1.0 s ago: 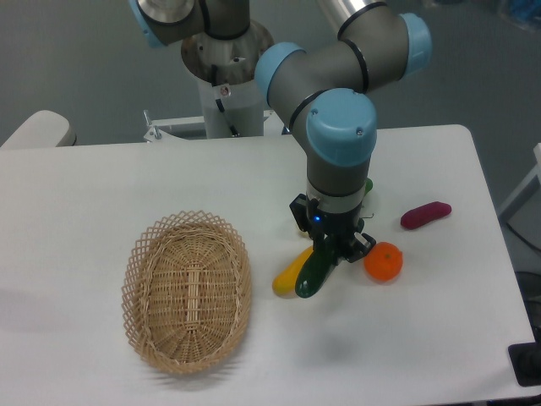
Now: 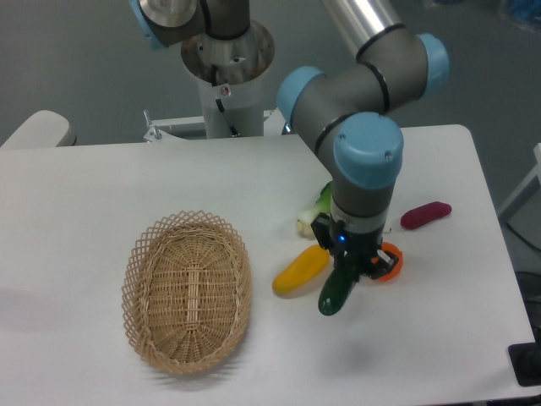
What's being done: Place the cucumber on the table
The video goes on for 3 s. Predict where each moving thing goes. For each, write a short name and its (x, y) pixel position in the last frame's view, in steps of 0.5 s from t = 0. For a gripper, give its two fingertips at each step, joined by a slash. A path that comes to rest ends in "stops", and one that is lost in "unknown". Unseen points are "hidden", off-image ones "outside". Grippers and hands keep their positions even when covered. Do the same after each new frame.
dark green cucumber: (347, 271) (346, 297) (346, 322) (346, 338) stops
gripper: (353, 272)/(346, 267) (365, 305)/(357, 302) (358, 334)/(349, 331) (355, 335)/(337, 328) (385, 343)/(337, 324) (430, 298)/(383, 270) (473, 265)/(429, 233)

